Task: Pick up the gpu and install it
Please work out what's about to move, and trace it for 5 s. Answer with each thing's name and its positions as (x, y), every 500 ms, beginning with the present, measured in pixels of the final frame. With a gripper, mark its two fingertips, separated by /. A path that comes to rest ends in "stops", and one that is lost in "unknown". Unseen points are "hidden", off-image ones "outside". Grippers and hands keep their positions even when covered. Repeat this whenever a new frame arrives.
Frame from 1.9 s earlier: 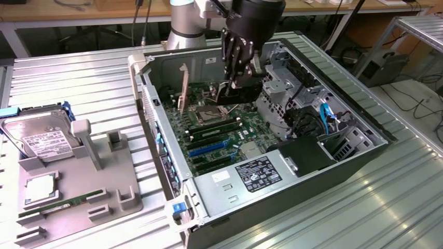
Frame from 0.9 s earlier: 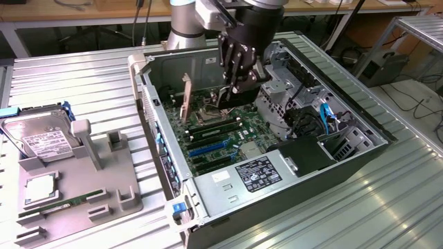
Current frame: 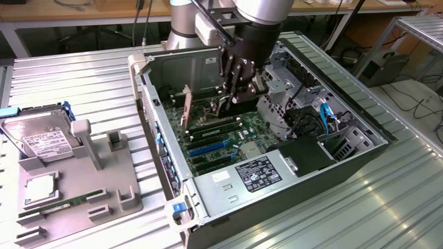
black graphics card with metal bracket: (224, 105) (221, 110) (219, 115) (218, 118) (217, 121) (216, 124) (215, 127) (213, 131) stops
gripper: (263, 103)/(266, 109) (258, 107)/(261, 113) (256, 111)/(259, 116) (254, 116)/(257, 122) (253, 120)/(256, 126) (252, 124)/(255, 130) (251, 129)/(254, 134) (250, 131)/(252, 137) stops

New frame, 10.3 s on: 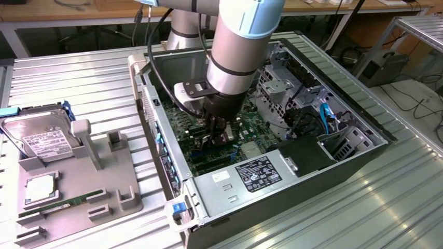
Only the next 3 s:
gripper: (243, 138)/(245, 144) (244, 132)/(247, 141) (244, 128)/(248, 137) (244, 129)/(246, 133) (243, 132)/(243, 132) (241, 134)/(241, 134) (240, 136)/(240, 136)

